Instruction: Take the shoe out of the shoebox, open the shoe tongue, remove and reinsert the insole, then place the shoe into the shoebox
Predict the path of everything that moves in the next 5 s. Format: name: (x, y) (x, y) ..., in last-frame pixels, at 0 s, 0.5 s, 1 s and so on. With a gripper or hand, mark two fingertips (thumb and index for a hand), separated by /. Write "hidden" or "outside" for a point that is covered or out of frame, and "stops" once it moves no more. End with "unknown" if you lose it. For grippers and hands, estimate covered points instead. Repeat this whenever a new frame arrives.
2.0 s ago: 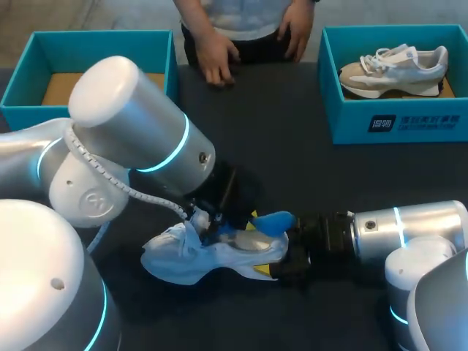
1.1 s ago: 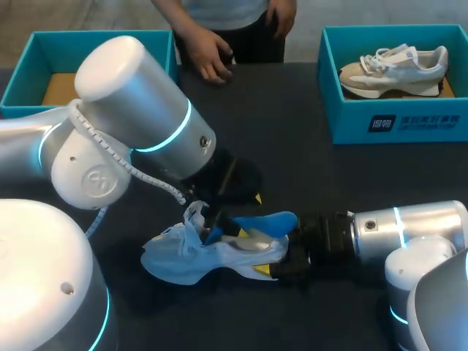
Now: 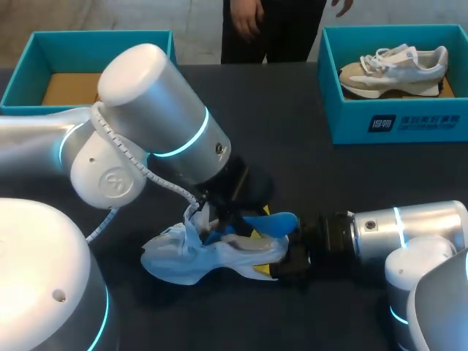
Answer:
blue and black insole: (235, 233) (238, 232) (241, 228) (246, 224) (256, 214) (269, 203) (281, 192) (281, 175) (263, 144) (234, 132) (213, 136)
hand on the left: (261, 20)/(258, 34) (268, 15)/(264, 29) (262, 11)/(257, 24) (247, 7)/(242, 19) (180, 6)/(178, 15) (109, 11)/(103, 25) (39, 17)/(29, 40) outside outside outside outside
hand on the right: (333, 5)/(337, 16) (336, 10)/(340, 22) (332, 11)/(334, 24) (321, 9)/(324, 22) (274, 11)/(278, 20) outside outside outside outside outside outside
robot's left gripper: (264, 216)/(256, 234) (265, 221)/(261, 231) (266, 221)/(265, 223) (272, 214)/(272, 217) (283, 204)/(283, 207) (304, 187)/(304, 189) (306, 178)/(305, 181) (304, 169)/(304, 171) (285, 126)/(284, 129) (243, 100)/(242, 102) (218, 114)/(218, 116)

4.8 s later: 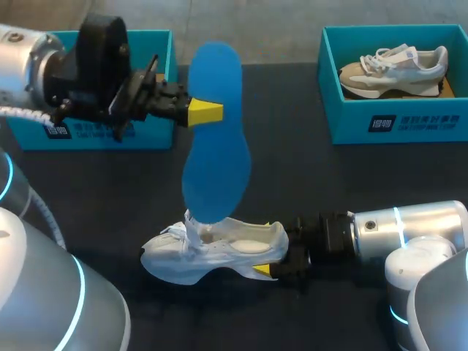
blue and black insole: (216, 136) (208, 136) (203, 133) (202, 128) stops
robot's left gripper: (224, 107)/(223, 109) (212, 114)/(212, 116) (207, 99)/(206, 101) stops
robot's right gripper: (254, 267)/(254, 238) (254, 267)/(254, 238) (254, 267)/(254, 238) (255, 272)/(256, 237) (275, 275)/(275, 238) (305, 256)/(302, 217) (309, 244)/(305, 205) (287, 247)/(284, 208) (270, 243)/(266, 204) (268, 241)/(266, 203) (260, 230)/(257, 192)

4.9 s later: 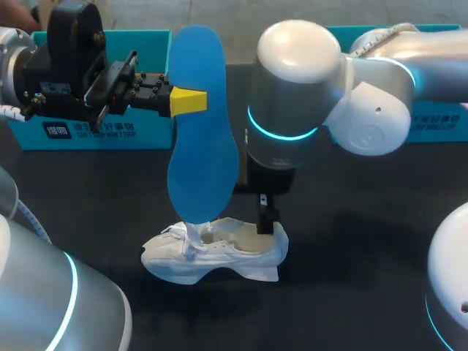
white sneaker: (215, 252) (215, 252) (215, 252) (215, 252) (216, 247) (219, 232) (223, 218) (232, 211) (242, 208) (244, 218) (244, 225)
robot's right gripper: (263, 233)/(260, 196) (247, 229)/(245, 193) (240, 241)/(239, 206) (236, 239)/(235, 217) (234, 230)/(234, 228) (237, 220)/(237, 218) (245, 211)/(246, 210) (249, 204)/(250, 203) (261, 215)/(263, 214) (260, 226)/(261, 226) (253, 232)/(255, 232)

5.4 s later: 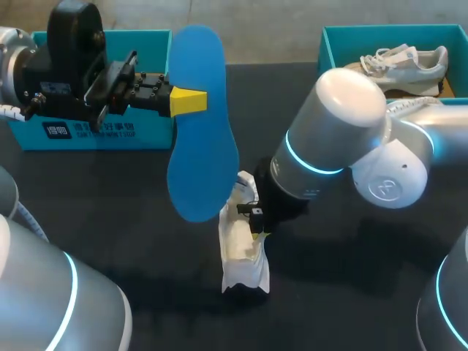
blue and black insole: (202, 127) (202, 127) (202, 127) (202, 127) (202, 127) (202, 116) (195, 82) (202, 79) (203, 82) (205, 105) (204, 102)
robot's left gripper: (207, 97)/(207, 99) (207, 97)/(207, 99) (207, 97)/(207, 99) (207, 97)/(207, 99) (207, 97)/(207, 99) (206, 91)/(205, 94) (195, 68)/(195, 71) (202, 64)/(202, 68) (204, 75)/(204, 78) (207, 104)/(207, 107) (206, 104)/(205, 106)
robot's right gripper: (254, 236)/(255, 236) (256, 237)/(259, 237) (237, 231)/(267, 230) (253, 221)/(287, 224) (273, 209)/(300, 216) (278, 203)/(294, 214) (282, 198)/(290, 215) (277, 194)/(287, 213) (277, 182)/(284, 203) (283, 171)/(287, 195) (284, 172)/(288, 196)

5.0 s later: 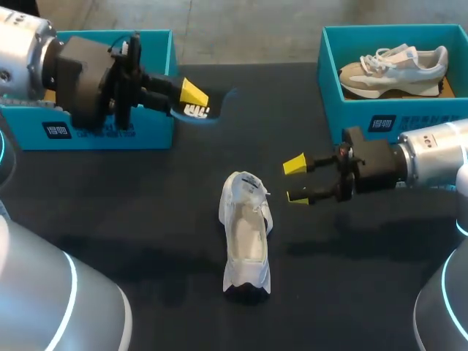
blue and black insole: (204, 102) (204, 120) (204, 135) (207, 140) (210, 144) (212, 147) stops
robot's left gripper: (206, 104)/(205, 106) (201, 130)/(200, 131) (203, 147)/(203, 148) (204, 151)/(204, 152) (210, 165)/(210, 165) stops
robot's right gripper: (284, 172)/(288, 196) (284, 173)/(288, 197) (284, 172)/(288, 196) (285, 172)/(288, 196) (284, 172)/(288, 196) (281, 162)/(284, 187) (271, 132)/(273, 158) (250, 119)/(256, 142) (236, 119)/(244, 139) (227, 126)/(233, 141) (219, 124)/(224, 139)

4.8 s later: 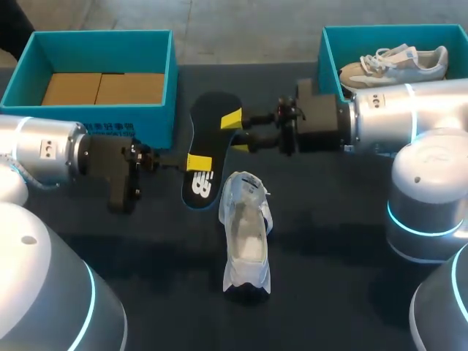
blue and black insole: (212, 148) (212, 149) (211, 146) (210, 147) (213, 152) (223, 164) (224, 172) stops
hand on the right: outside outside outside (70, 4)/(76, 11) (70, 14)/(75, 22) (66, 15)/(71, 25) (72, 4)/(77, 10) (75, 6)/(80, 12) outside (73, 8)/(78, 16) (72, 9)/(79, 17)
robot's left gripper: (210, 165)/(211, 165) (210, 165)/(211, 165) (210, 165)/(210, 165) (210, 166)/(210, 166) (195, 161)/(196, 167) (159, 140)/(154, 159) (149, 112)/(127, 138) (156, 89)/(120, 111) (186, 94)/(138, 108) (219, 96)/(164, 99) (232, 81)/(176, 84)
robot's right gripper: (222, 126)/(227, 140) (217, 125)/(222, 138) (216, 129)/(218, 136) (215, 133)/(216, 135) (216, 137)/(217, 139) (228, 151)/(228, 152) (229, 161)/(230, 162) stops

